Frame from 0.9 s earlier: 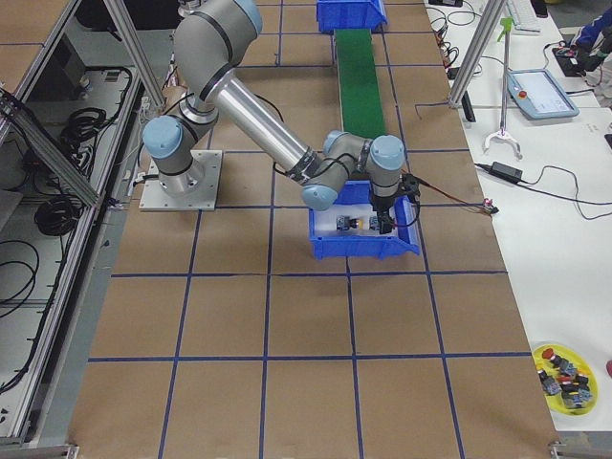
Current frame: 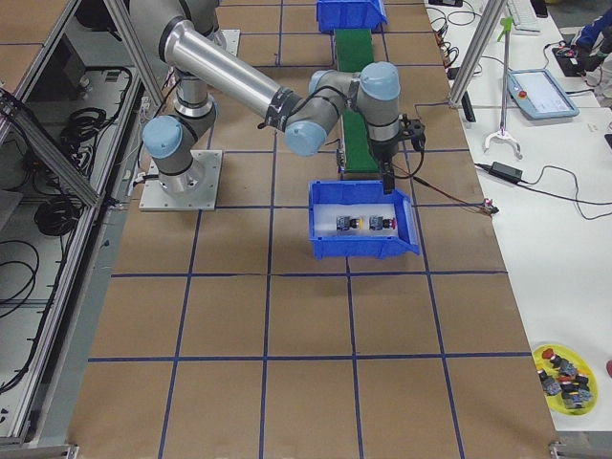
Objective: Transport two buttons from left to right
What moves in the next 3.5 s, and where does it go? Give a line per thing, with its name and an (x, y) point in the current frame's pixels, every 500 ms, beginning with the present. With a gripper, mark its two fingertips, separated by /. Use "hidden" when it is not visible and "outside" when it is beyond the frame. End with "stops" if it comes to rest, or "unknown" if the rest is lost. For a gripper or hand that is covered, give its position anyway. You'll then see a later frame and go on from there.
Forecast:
robot's right gripper: (382, 169)/(387, 192) (350, 110)/(348, 132) (322, 77)/(320, 97) (316, 68)/(314, 86) stops

